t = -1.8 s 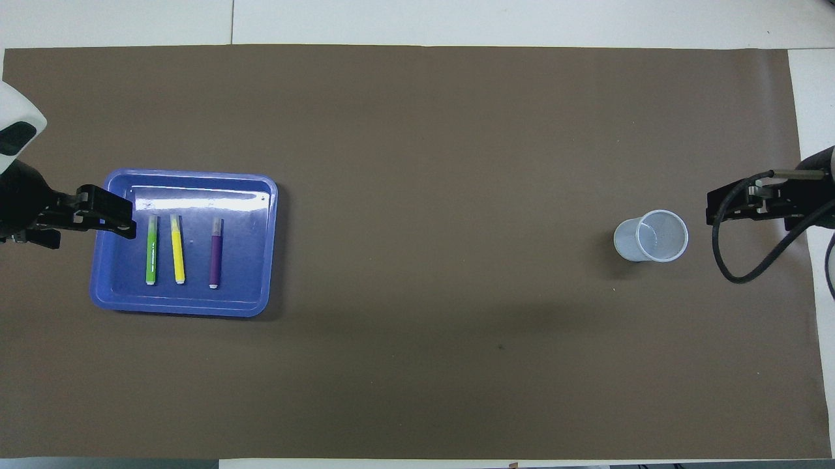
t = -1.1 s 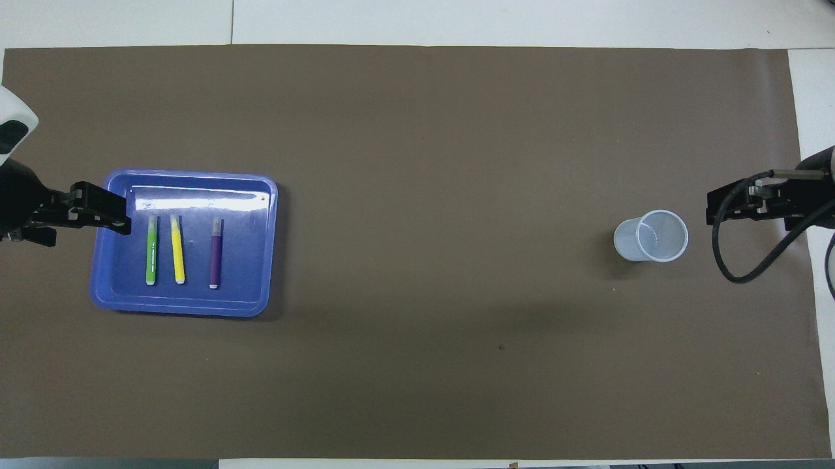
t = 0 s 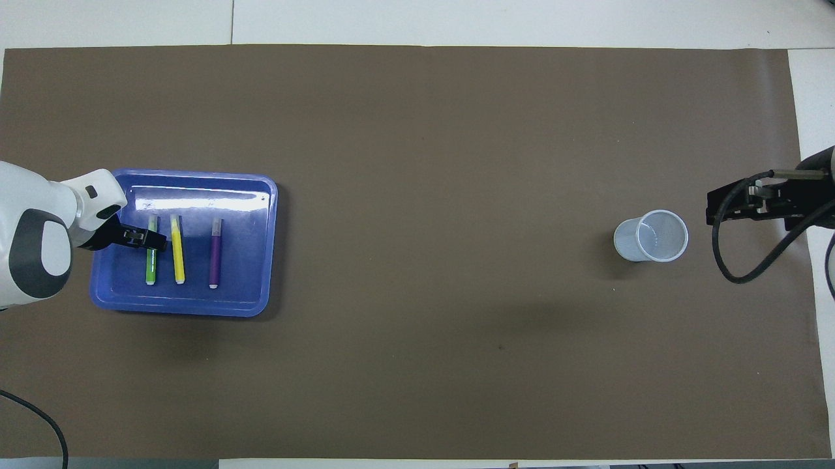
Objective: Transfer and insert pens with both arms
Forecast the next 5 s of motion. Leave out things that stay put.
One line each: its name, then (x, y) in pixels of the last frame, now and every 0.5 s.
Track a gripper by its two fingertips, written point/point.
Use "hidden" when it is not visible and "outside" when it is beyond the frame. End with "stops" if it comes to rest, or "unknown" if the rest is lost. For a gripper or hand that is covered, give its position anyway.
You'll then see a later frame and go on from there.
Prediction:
green pen: (151, 250) (151, 250) (151, 250) (149, 250) (143, 248) (134, 243) (153, 236) (220, 235) (284, 235) (330, 236) (347, 235)
robot's left gripper: (161, 244)/(122, 238) (159, 244)/(126, 238) (158, 244)/(130, 240) (156, 244)/(137, 241) (151, 243)/(143, 242) (136, 234)/(128, 233) (156, 218)/(146, 221) (220, 215)/(214, 225) (284, 228)/(281, 240) (329, 231)/(328, 243) (342, 228)/(342, 240)
robot's right gripper: (787, 222)/(713, 217) (787, 222)/(713, 217) (787, 222)/(713, 217) (787, 222)/(713, 217) (787, 222)/(713, 217) (788, 222)/(713, 217) (792, 222)/(718, 216) (694, 228)/(631, 219) (564, 236)/(508, 211) (462, 252)/(406, 222) (421, 247)/(367, 219)

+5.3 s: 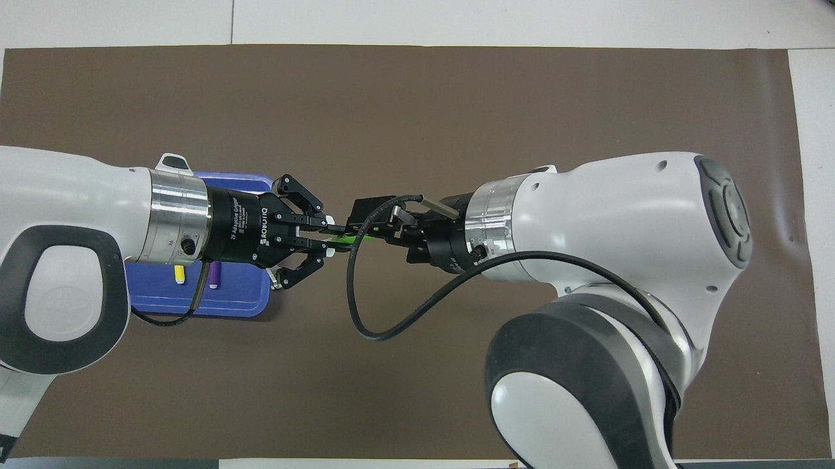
green pen: (355, 238) (355, 236) (354, 236) (356, 236) (374, 235) (477, 222) (608, 221) (676, 228) (681, 232) (668, 234) (663, 234)
robot's left gripper: (347, 231)/(347, 243) (346, 230)/(347, 242) (346, 229)/(346, 241) (349, 232)/(350, 244) (346, 224)/(347, 250) (311, 197)/(311, 267) (229, 216)/(204, 269) (180, 230)/(136, 251) (186, 229)/(142, 234) (190, 239)/(158, 241) (185, 242)/(168, 244)
robot's right gripper: (409, 255)/(353, 229) (408, 245)/(352, 220) (404, 244)/(355, 223) (379, 239)/(368, 235) (392, 239)/(381, 235) (495, 218)/(485, 215) (626, 217)/(615, 215) (704, 222)/(693, 223) (703, 228)/(692, 228) (685, 232)/(675, 232) (683, 231)/(673, 232)

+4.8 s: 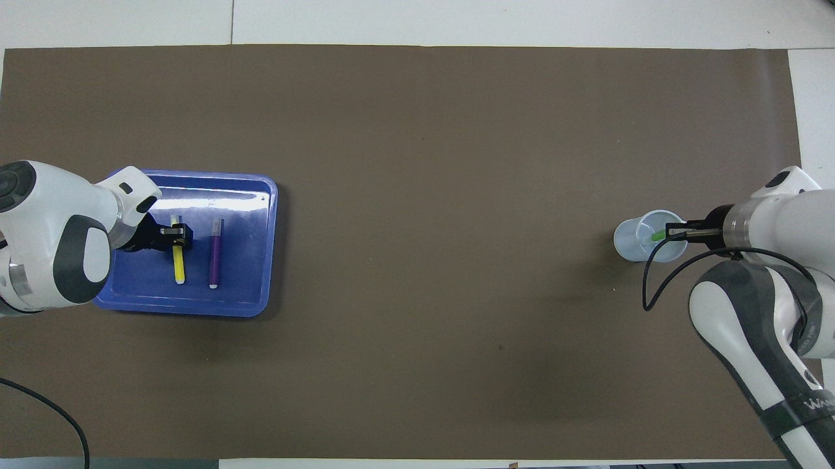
yellow pen: (177, 249) (176, 248) (167, 245) (145, 238) (203, 226) (273, 213) (335, 227) (367, 243) (392, 247) (402, 248) (399, 247)
robot's left gripper: (189, 242)/(163, 244) (180, 241)/(172, 242) (174, 238)/(166, 239) (148, 225)/(139, 226) (201, 210)/(193, 218) (269, 205)/(265, 216) (338, 224)/(336, 236) (365, 238)/(365, 250) (387, 238)/(388, 251) (396, 243)/(398, 255) (394, 240)/(396, 252)
robot's right gripper: (681, 232)/(671, 232) (686, 231)/(676, 232) (698, 231)/(666, 233) (722, 222)/(667, 225) (784, 207)/(717, 208) (796, 191)/(721, 187) (746, 203)/(675, 200) (619, 213)/(562, 198) (495, 222)/(433, 206) (463, 237)/(406, 226) (451, 243)/(411, 236)

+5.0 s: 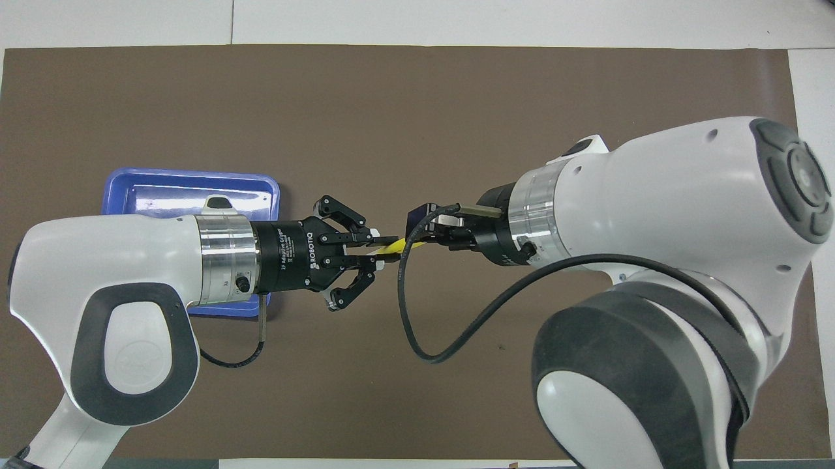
yellow pen: (399, 246) (403, 251) (424, 248) (533, 226) (648, 218) (670, 224) (669, 225) (663, 227) (657, 228) (654, 228) (652, 235)
purple pen: hidden hidden hidden hidden (217, 253) (217, 253) (217, 253) (217, 253) (215, 253) (212, 253) (199, 248)
robot's left gripper: (394, 240)/(396, 252) (397, 244)/(399, 256) (389, 227)/(397, 272) (361, 220)/(364, 286) (275, 216)/(258, 272) (225, 242)/(182, 267) (222, 237)/(176, 242) (229, 238)/(186, 239) (228, 240)/(197, 241) (217, 239)/(209, 239) (204, 234)/(196, 234)
robot's right gripper: (453, 243)/(410, 235) (428, 243)/(416, 241) (444, 240)/(433, 238) (542, 213)/(530, 212) (666, 210)/(654, 211) (693, 215)/(682, 217) (690, 218)/(680, 220) (682, 222)/(672, 224) (672, 220)/(662, 222) (669, 220)/(659, 222) (676, 219)/(650, 225)

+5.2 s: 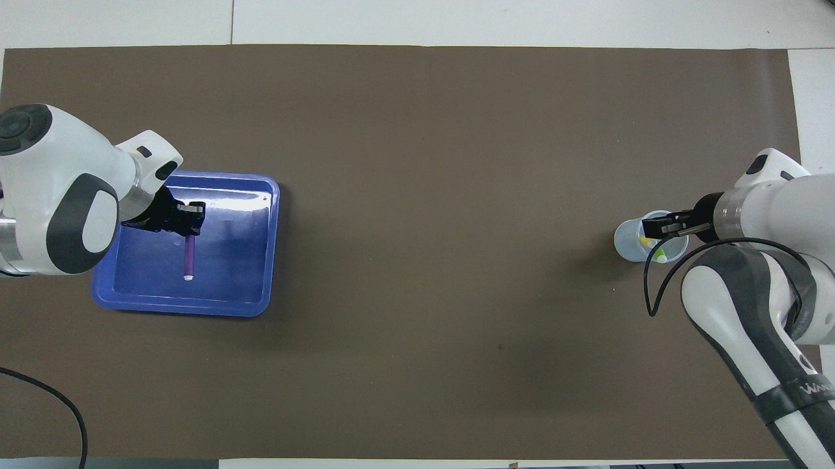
purple pen: (190, 244) (217, 233) (269, 219) (333, 213) (386, 228) (410, 245) (414, 244) (414, 242) (417, 241) (458, 231) (557, 211)
robot's left gripper: (195, 228)/(187, 229) (211, 212)/(202, 218) (259, 204)/(254, 215) (320, 196)/(318, 209) (386, 232)/(386, 245) (399, 239)/(400, 251) (402, 237)/(405, 249) (402, 236)/(404, 248) (403, 236)/(405, 249) (392, 217)/(403, 266) (349, 198)/(360, 265)
robot's right gripper: (682, 217)/(646, 225) (696, 206)/(652, 215) (745, 196)/(689, 199) (727, 189)/(659, 188) (585, 213)/(526, 194) (498, 229)/(438, 209) (467, 242)/(406, 229) (457, 240)/(412, 231) (436, 238)/(424, 235) (468, 223)/(456, 221) (573, 206)/(562, 206)

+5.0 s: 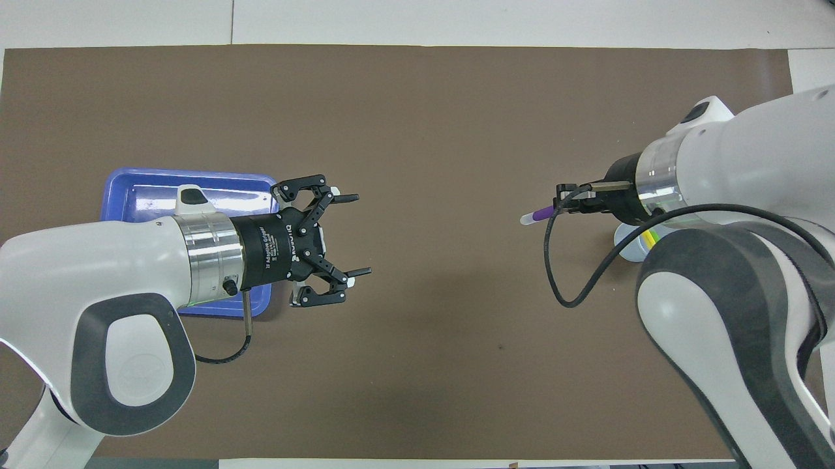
purple pen: (552, 211) (627, 213) (686, 218) (685, 229) (679, 235) stops
robot's left gripper: (354, 198)/(366, 265) (277, 206)/(262, 264) (183, 211)/(134, 249) (117, 236)/(42, 246) (118, 242)/(44, 247) (144, 218)/(73, 223) (144, 216)/(73, 220) (141, 212)/(71, 216) (119, 209)/(50, 217) stops
robot's right gripper: (565, 206)/(554, 206) (668, 201)/(657, 204) (707, 210)/(697, 214) (705, 222)/(695, 225) (697, 229)/(687, 232) (687, 231)/(678, 233) (706, 224)/(666, 235) (753, 198)/(696, 211) (802, 202)/(733, 202) (790, 214)/(719, 212) (791, 214)/(720, 212)

